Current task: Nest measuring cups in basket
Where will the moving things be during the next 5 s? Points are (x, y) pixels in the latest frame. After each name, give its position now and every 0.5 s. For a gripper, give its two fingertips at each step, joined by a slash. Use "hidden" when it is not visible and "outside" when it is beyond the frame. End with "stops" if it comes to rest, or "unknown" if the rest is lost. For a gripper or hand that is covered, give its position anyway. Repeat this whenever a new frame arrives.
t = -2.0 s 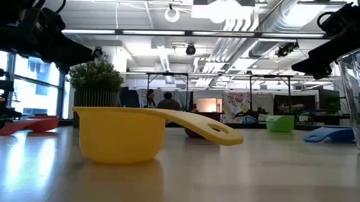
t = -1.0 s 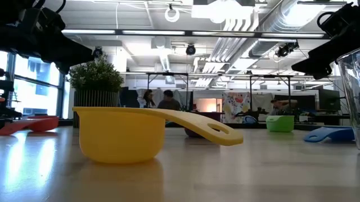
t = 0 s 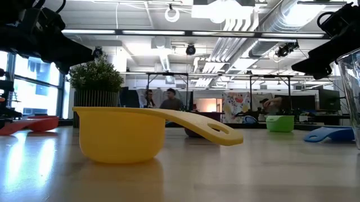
robot's left gripper: (94, 58)/(92, 53) (94, 58)/(92, 53) (95, 58)/(93, 53) (95, 58)/(93, 51) (96, 36)/(95, 26) (91, 7)/outside outside outside outside outside (132, 3)/outside
robot's right gripper: (307, 57)/(291, 69) (307, 57)/(291, 69) (306, 57)/(291, 69) (306, 57)/(291, 69) (307, 57)/(291, 69) (302, 58)/(289, 69) (298, 45)/(287, 62) outside/(286, 11) outside/(287, 9) outside/(287, 9) outside/(285, 13)

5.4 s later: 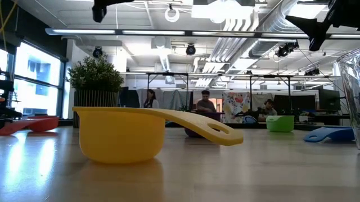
coral measuring cup: (1, 100) (1, 100) (1, 100) (1, 100) (1, 100) (1, 100) (11, 99) (52, 97) (94, 94) (116, 97) (110, 108)
robot's left gripper: outside (81, 27)/(81, 17) (34, 40)/(27, 29) outside outside outside outside (59, 100)/(59, 100) (115, 88)/(116, 88) (106, 97)/(107, 96) (98, 110)/(98, 110)

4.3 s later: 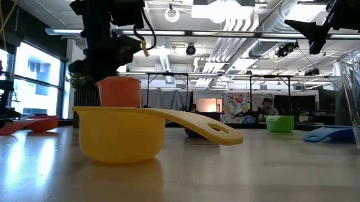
coral measuring cup: (119, 93) (113, 104) (107, 115) (104, 119) stops
robot's left gripper: (109, 94)/(109, 94) (100, 105)/(100, 105) (96, 115)/(96, 115) (97, 115)/(101, 114) (101, 102)/(105, 99) (109, 72)/(113, 68) (107, 41)/(109, 34) (104, 32)/(105, 25) (105, 33)/(106, 26) (106, 35)/(107, 29) (106, 35)/(107, 29)
robot's right gripper: outside/(283, 21) outside/(283, 23) outside/(283, 23) outside/(283, 24) outside/(285, 18) outside outside/(274, 0) (287, 55)/(311, 61) (292, 88)/(317, 92) (289, 105)/(307, 108) (287, 120)/(305, 122)

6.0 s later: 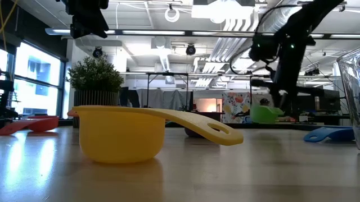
green measuring cup: (265, 114) (232, 74) (208, 55) (189, 31) (181, 12) hidden hidden (123, 18) (114, 51) (106, 84) (105, 92)
robot's left gripper: (107, 37)/(108, 32) (105, 37)/(106, 31) (97, 35)/(99, 29) (93, 36)/(95, 30) (94, 36)/(96, 30) (93, 36)/(94, 31) (92, 33)/(93, 28) (88, 34)/(89, 29) (86, 35)/(86, 31) stops
robot's right gripper: (274, 116)/(274, 116) (240, 78)/(241, 78) (215, 61)/(215, 61) (198, 42)/(198, 42) (187, 14)/(187, 14) outside outside (134, 35)/(134, 35) (126, 72)/(126, 72) (126, 92)/(126, 92) (127, 101)/(127, 101)

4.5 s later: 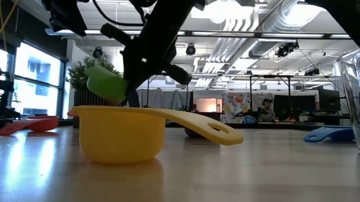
green measuring cup: (106, 84) (105, 92) (108, 99) (106, 114) (105, 116) stops
robot's right gripper: (126, 92)/(126, 92) (127, 101)/(127, 101) (126, 100)/(130, 103) (124, 99)/(132, 104) (106, 82)/(116, 89) (147, 47)/(156, 52) (188, 46)/(193, 49) (195, 62)/(197, 65) (215, 96)/(215, 97) (228, 110)/(228, 111) (235, 99)/(237, 100)

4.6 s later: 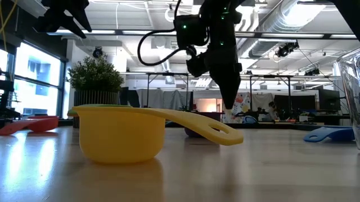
dark purple measuring cup: (202, 124) (202, 124) (202, 124) (202, 124) (203, 124) (204, 124) (199, 110) (163, 58) (152, 32) (154, 31) (156, 31)
robot's left gripper: (86, 37)/(91, 32) (87, 40)/(92, 35) (88, 43)/(93, 38) (88, 43)/(93, 38) (88, 43)/(93, 38) (88, 43)/(93, 38) (88, 42)/(93, 38) (87, 41)/(92, 37) (87, 41)/(92, 36) (87, 42)/(92, 37) (88, 48)/(93, 44)
robot's right gripper: (229, 109)/(230, 109) (239, 98)/(242, 99) (230, 85)/(234, 88) (213, 88)/(219, 93) (209, 109)/(216, 113) (213, 120)/(217, 122) (210, 116)/(211, 116) (169, 62)/(169, 62) (157, 26)/(157, 26) (141, 29)/(141, 29) (147, 47)/(147, 47)

